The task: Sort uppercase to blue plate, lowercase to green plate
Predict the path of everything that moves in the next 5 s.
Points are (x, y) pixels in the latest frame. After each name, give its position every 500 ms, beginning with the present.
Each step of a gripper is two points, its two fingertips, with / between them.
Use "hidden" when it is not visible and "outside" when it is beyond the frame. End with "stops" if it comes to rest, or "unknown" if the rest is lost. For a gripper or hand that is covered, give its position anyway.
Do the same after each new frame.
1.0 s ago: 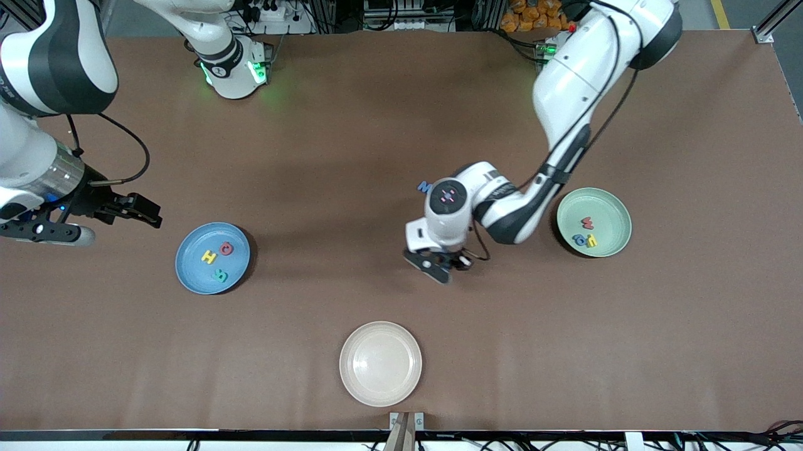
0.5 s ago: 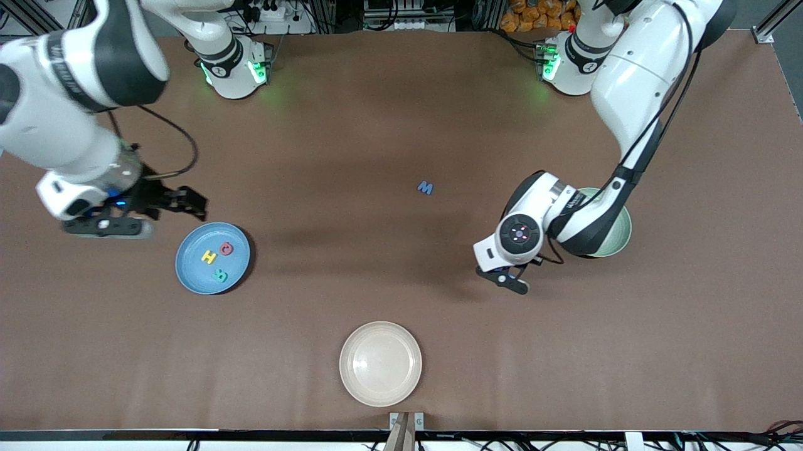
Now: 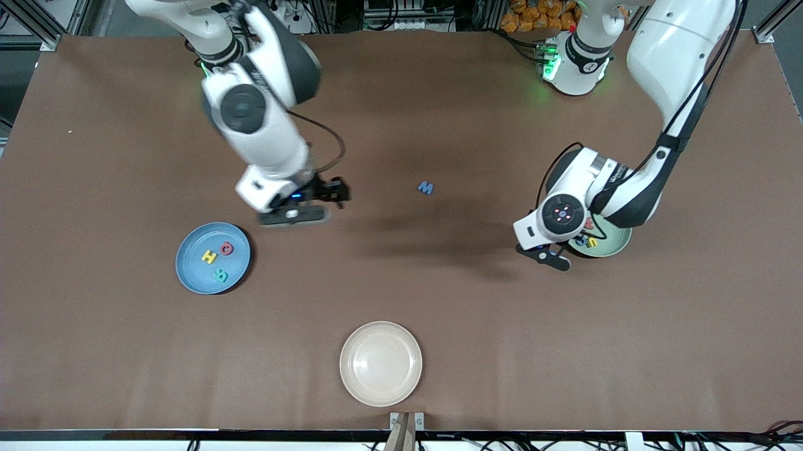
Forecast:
blue letter M: (425, 188) (425, 188) (425, 188) (425, 188) hidden hidden hidden hidden hidden hidden (222, 263)
robot's left gripper: (550, 226)/(559, 229) (581, 213)/(592, 216) (594, 220)/(619, 227) (629, 225)/(670, 227) (693, 216)/(743, 212) (707, 203)/(762, 200) (703, 193)/(759, 190) (708, 187)/(764, 184) (707, 183)/(762, 180) (706, 181)/(761, 178) (694, 181)/(747, 179)
robot's right gripper: (302, 209)/(341, 205) (374, 202)/(408, 188) (417, 193)/(440, 175) (421, 195)/(435, 174) (423, 198)/(433, 177) (426, 195)/(431, 185) (424, 194)/(429, 185) (364, 205)/(374, 196) (218, 233)/(231, 227) (191, 251)/(204, 246) (168, 261)/(202, 251)

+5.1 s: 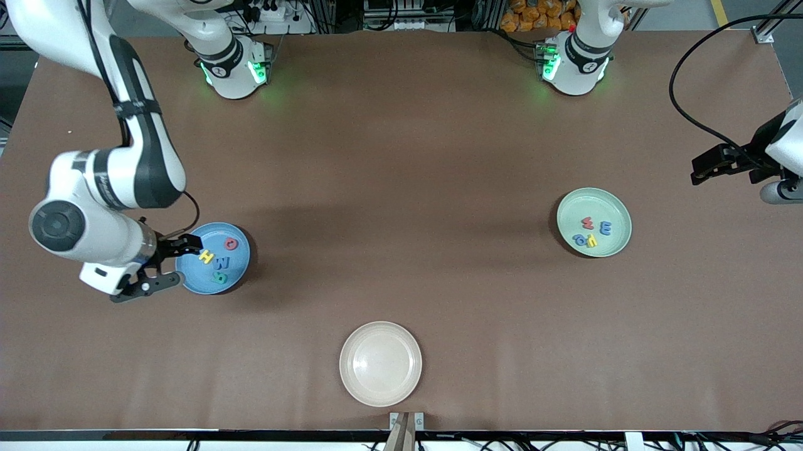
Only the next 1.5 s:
robot's right gripper: (157, 263)/(196, 251) (92, 248)/(140, 238) (51, 210)/(105, 203) (49, 185)/(99, 179)

